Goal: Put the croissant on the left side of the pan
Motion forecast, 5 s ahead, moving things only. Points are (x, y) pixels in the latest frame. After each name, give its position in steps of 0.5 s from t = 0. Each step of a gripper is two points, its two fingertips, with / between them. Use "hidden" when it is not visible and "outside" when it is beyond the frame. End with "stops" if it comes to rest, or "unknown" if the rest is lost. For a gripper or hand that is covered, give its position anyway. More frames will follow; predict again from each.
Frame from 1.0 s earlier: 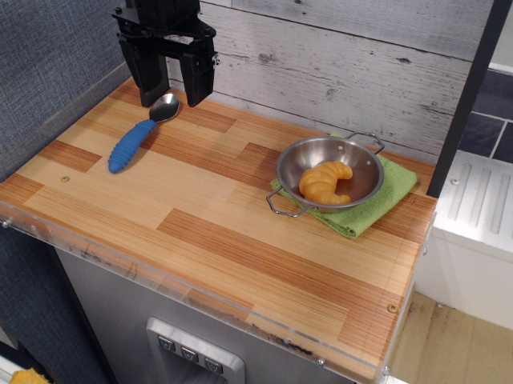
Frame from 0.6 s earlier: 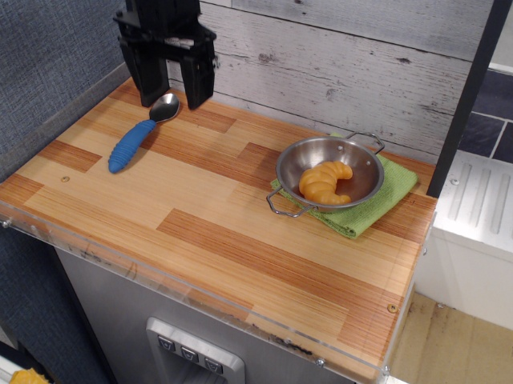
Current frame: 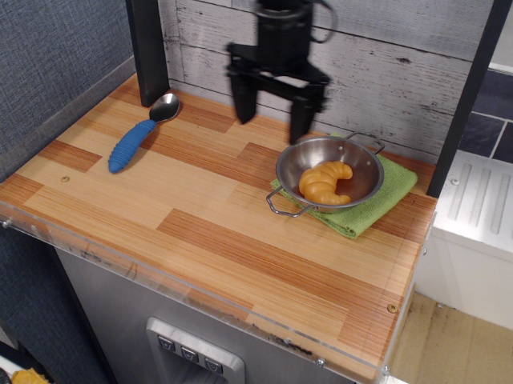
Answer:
orange toy croissant: (325, 182) (325, 183) (325, 186) (326, 186) (327, 186) (328, 187) (324, 179) (300, 157) (244, 87) (216, 120) (222, 144)
black robot gripper: (244, 121)/(297, 141) (281, 151)/(328, 175) (285, 152)/(331, 179) (285, 145)/(331, 174) (293, 159)/(337, 188) (300, 172)/(343, 201) (297, 178)/(335, 197) (273, 153)/(311, 167) (221, 90)/(256, 99) (192, 121)/(226, 132) (196, 142)/(231, 155)

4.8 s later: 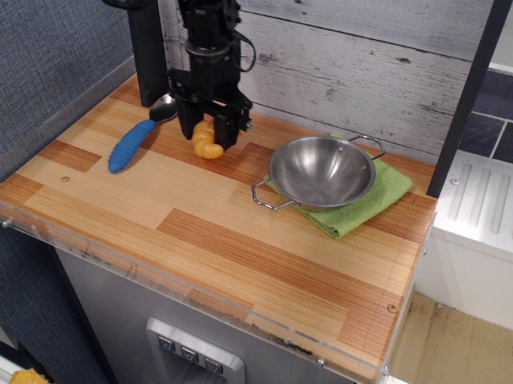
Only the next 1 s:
orange toy croissant: (214, 137) (230, 151) (231, 151)
black robot gripper: (190, 138)/(223, 149) (194, 140)/(233, 155) (160, 106)/(203, 123)

